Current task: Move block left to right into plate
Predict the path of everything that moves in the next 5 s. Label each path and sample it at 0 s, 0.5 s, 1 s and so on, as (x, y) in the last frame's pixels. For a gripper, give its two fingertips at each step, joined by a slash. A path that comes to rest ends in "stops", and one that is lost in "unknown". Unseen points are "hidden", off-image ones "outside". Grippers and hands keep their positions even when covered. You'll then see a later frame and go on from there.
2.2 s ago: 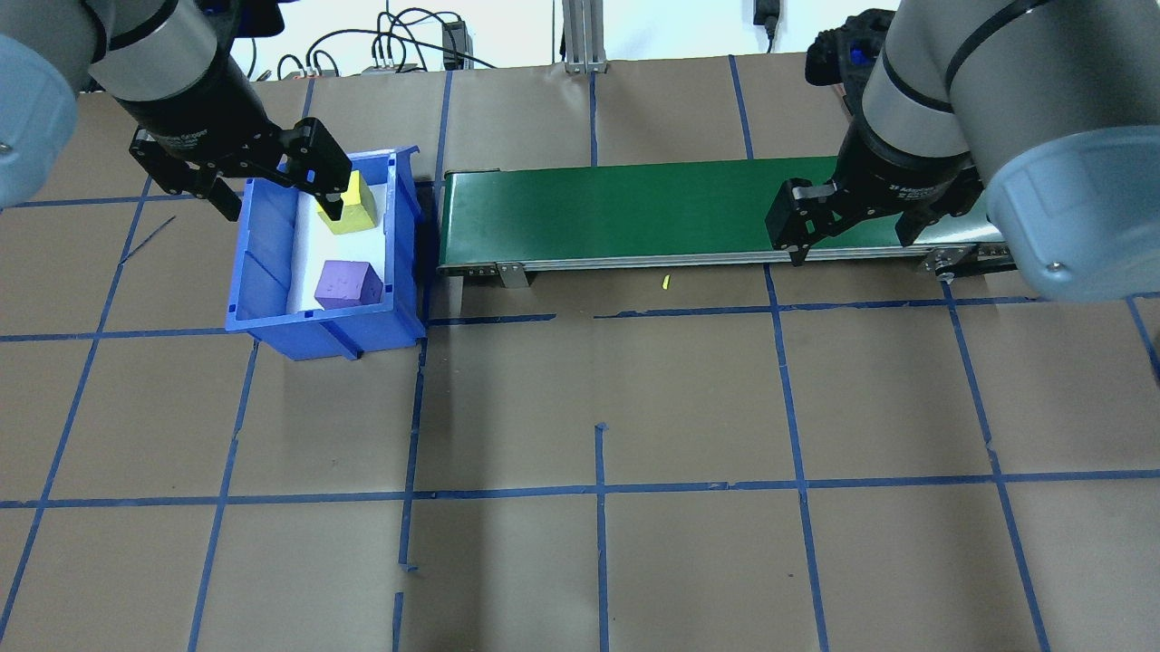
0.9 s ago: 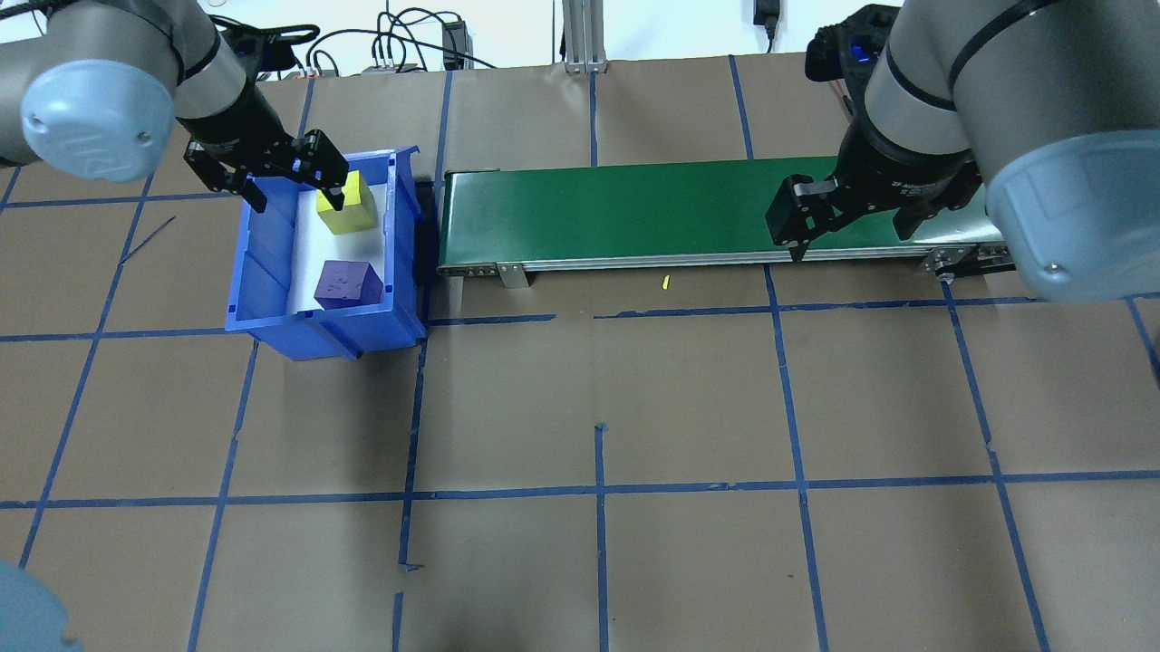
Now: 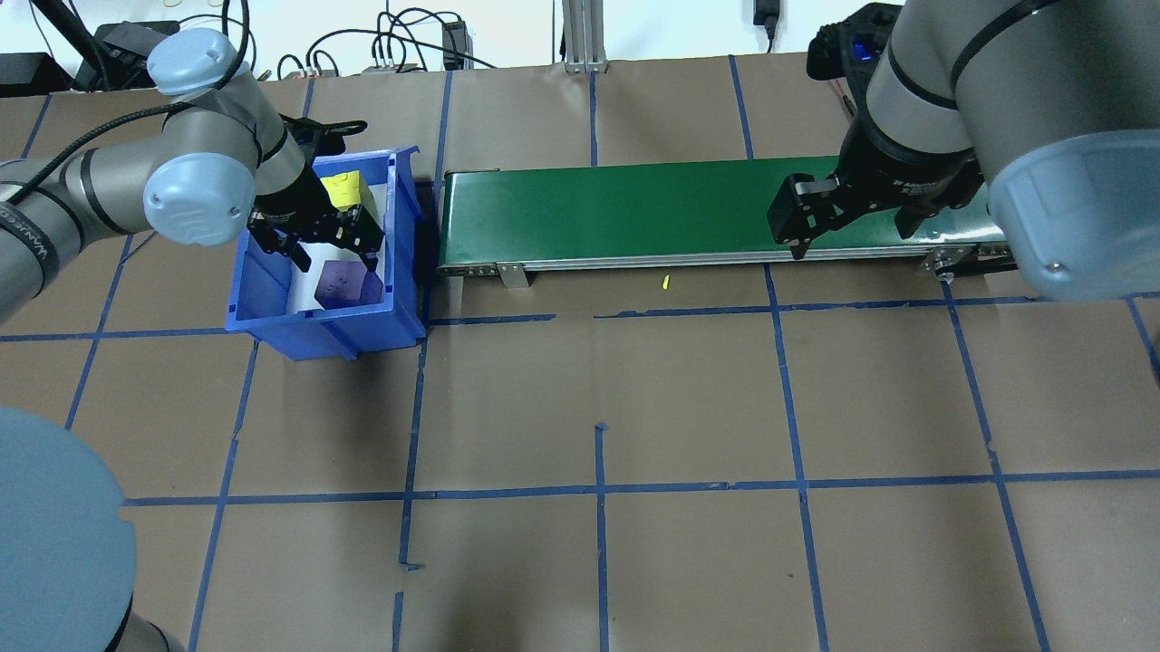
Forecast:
purple cube: (348, 286) (345, 285) (336, 261) (340, 196) (404, 165) (469, 180) (495, 194) (520, 193) (543, 191) (567, 190) (591, 190)
robot's left gripper: (311, 265)/(370, 265) (342, 287)/(357, 287) (328, 254)/(344, 254) (314, 181)/(331, 179) (401, 153)/(418, 151) (442, 171)/(500, 168) (445, 182)/(510, 178) (359, 154)/(429, 145) (315, 169)/(378, 155) (322, 180)/(382, 168) (316, 190)/(369, 181)
robot's right gripper: (797, 249)/(896, 231) (797, 249)/(896, 231) (796, 250)/(895, 231) (796, 249)/(895, 232) (797, 248)/(894, 230) (815, 208)/(908, 187) (798, 173)/(877, 167) (735, 141)/(803, 149) (691, 136)/(755, 153) (669, 151)/(732, 173) (668, 167)/(729, 193)

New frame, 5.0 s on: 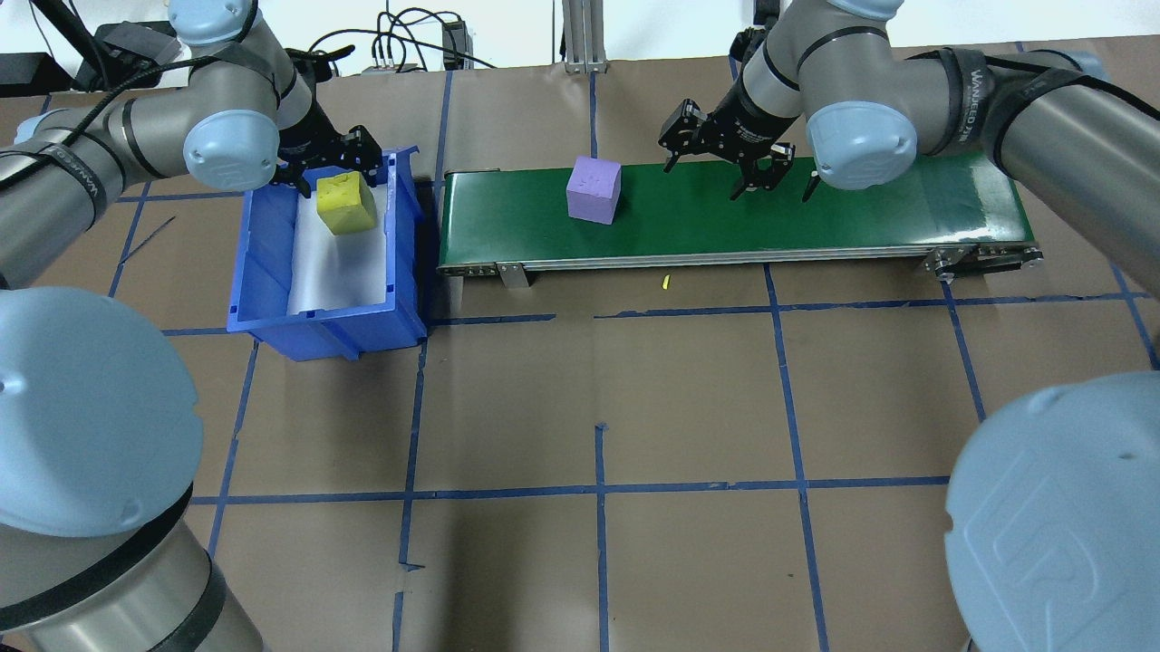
purple cube: (593, 190) (619, 188) (643, 188) (667, 187) (691, 189) (728, 187) (873, 152) (1107, 147) hidden hidden hidden
yellow cube: (346, 203) (342, 198) (331, 179) (353, 165) (423, 175) (463, 184) (472, 192) (482, 201) (505, 199) (528, 197) (551, 196)
robot's left gripper: (317, 191)/(368, 183) (333, 200)/(355, 197) (315, 174)/(339, 171) (339, 150)/(365, 148) (417, 170)/(443, 170) (452, 175)/(477, 175) (443, 184)/(495, 184) (434, 184)/(498, 184) (382, 157)/(459, 158) (282, 178)/(375, 179) (217, 204)/(314, 201)
robot's right gripper: (668, 168)/(729, 194) (668, 180)/(728, 208) (666, 173)/(726, 202) (662, 172)/(720, 201) (663, 176)/(716, 202) (709, 193)/(730, 196) (846, 150)/(868, 142) (1142, 185)/outside outside outside outside

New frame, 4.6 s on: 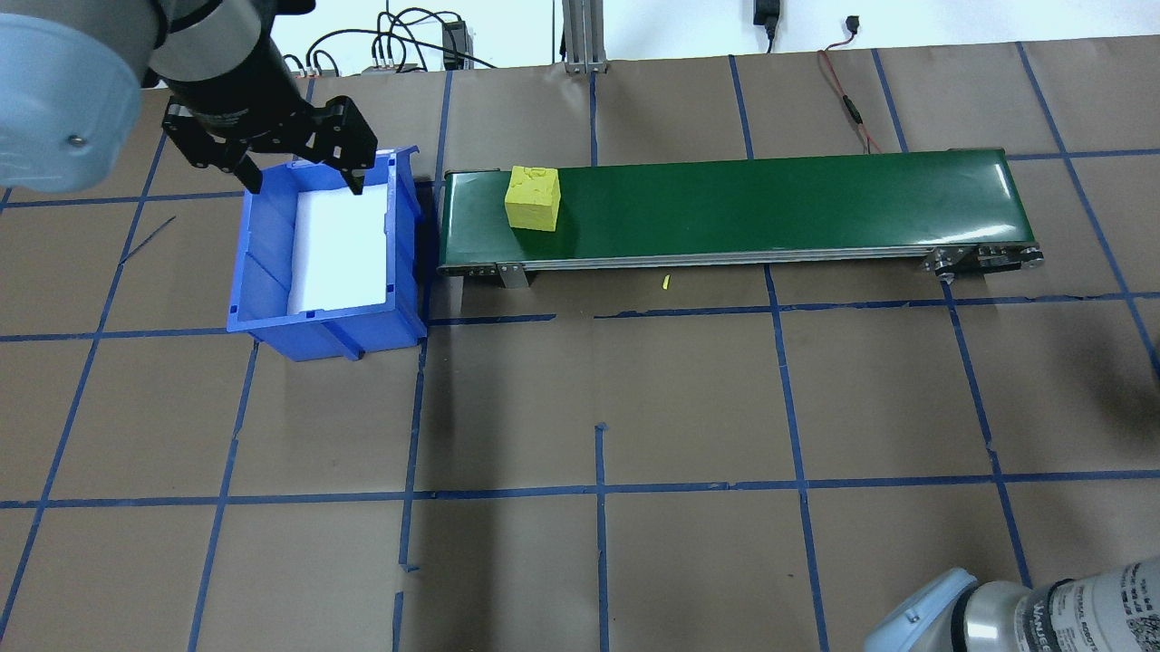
yellow cube: (533, 197) (556, 196) (578, 196) (601, 196) (623, 194) (648, 194) (672, 192) (695, 192) (717, 194) (763, 182) (966, 166)
robot's left gripper: (261, 184)/(355, 185) (215, 207)/(312, 204) (225, 214)/(322, 212) stops
robot's right gripper: outside outside (992, 228)/(1067, 221) (803, 182)/(872, 197) (713, 155)/(775, 186) (697, 161)/(756, 196) (690, 165)/(748, 201) (688, 172)/(745, 207) (696, 188)/(727, 205) (745, 194)/(767, 198) (969, 176)/(995, 170)

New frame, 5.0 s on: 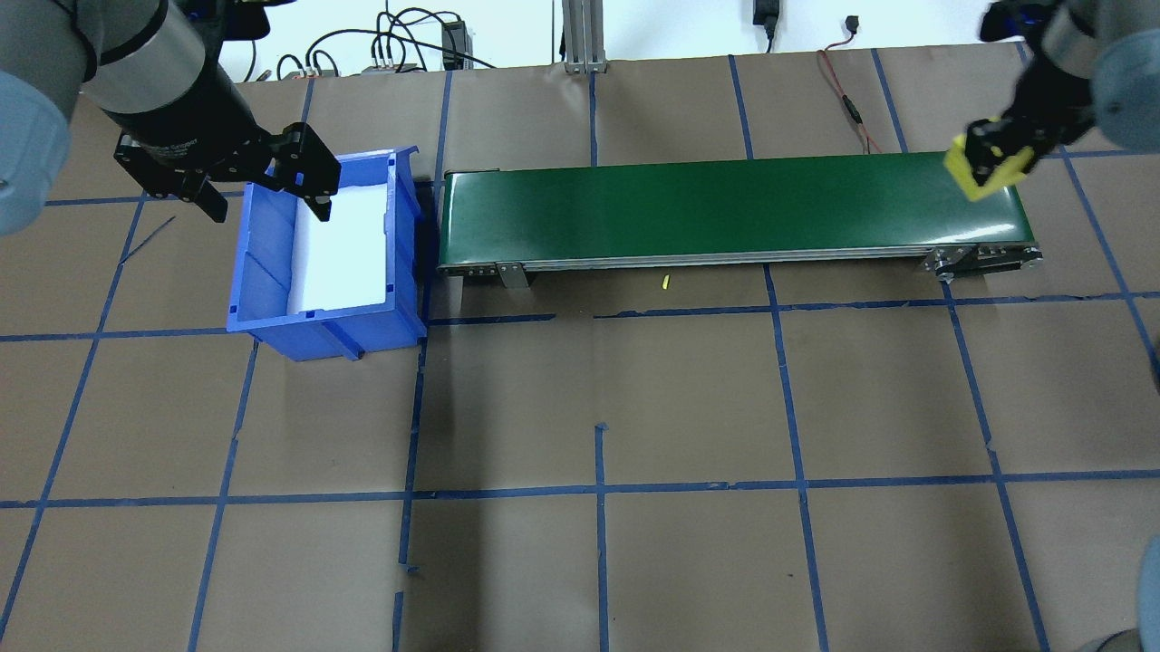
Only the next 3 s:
robot's right gripper: (995, 185)/(1021, 179) outside outside outside outside (1127, 290)/outside (925, 233)/(1029, 238)

